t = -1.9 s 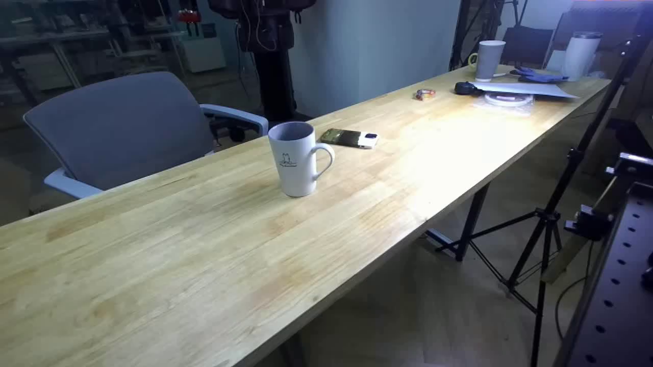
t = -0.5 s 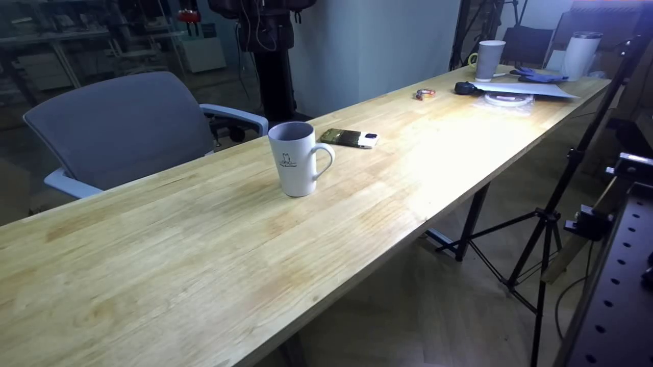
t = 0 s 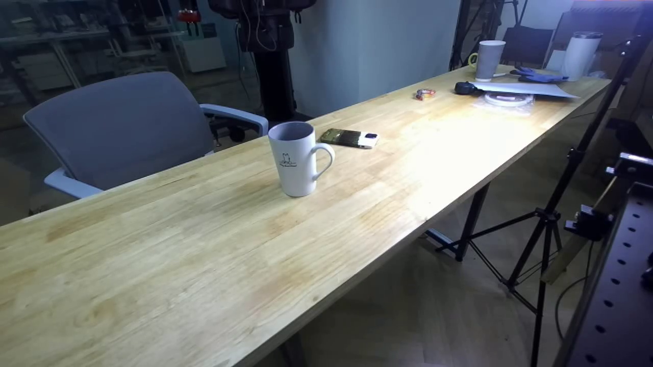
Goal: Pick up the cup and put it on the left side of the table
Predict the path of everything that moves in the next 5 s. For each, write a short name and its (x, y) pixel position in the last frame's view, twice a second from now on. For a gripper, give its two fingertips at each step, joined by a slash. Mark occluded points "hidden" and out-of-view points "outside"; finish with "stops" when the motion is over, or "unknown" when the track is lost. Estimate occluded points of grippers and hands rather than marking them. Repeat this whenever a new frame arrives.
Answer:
gripper: outside outside outside outside outside (253, 55)/(182, 63) (272, 104)/(210, 121) (281, 111)/(227, 129) (281, 116)/(230, 133) stops

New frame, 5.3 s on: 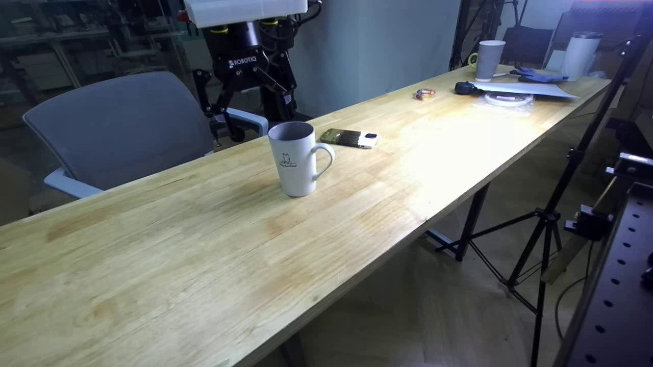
white mug with logo: (296, 159) (296, 159) (296, 159) (298, 160) (298, 161) (295, 160) (288, 151) (280, 138) (272, 124) (251, 120) (208, 137)
gripper: (283, 119)/(236, 135) (288, 136)/(242, 152) (290, 145)/(245, 162) (291, 157)/(257, 171) (284, 165)/(273, 169) (282, 165)/(277, 167) (271, 155)/(266, 157) (260, 140)/(255, 142) (255, 123)/(250, 125) (238, 118)/(232, 119) (185, 138)/(178, 139)

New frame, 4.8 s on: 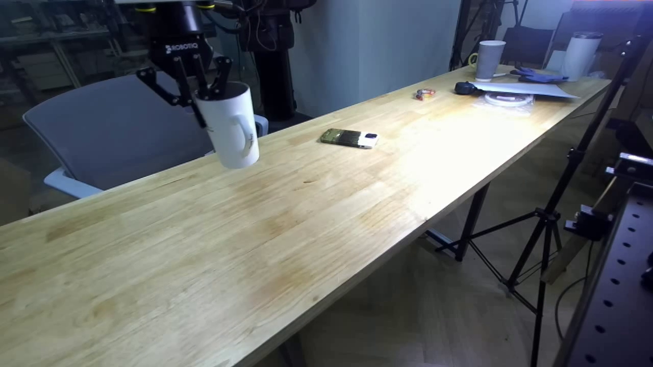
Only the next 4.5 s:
white mug with logo: (230, 125) (176, 153) (136, 180) (138, 196) (140, 211) (143, 227) stops
gripper: (208, 126)/(202, 128) (148, 157)/(140, 159) (104, 184)/(95, 187) (99, 207)/(89, 211) (107, 224)/(98, 228) (117, 237)/(109, 241) (119, 240)/(109, 245) (132, 217)/(86, 243) (133, 192)/(57, 234) (123, 157)/(43, 195)

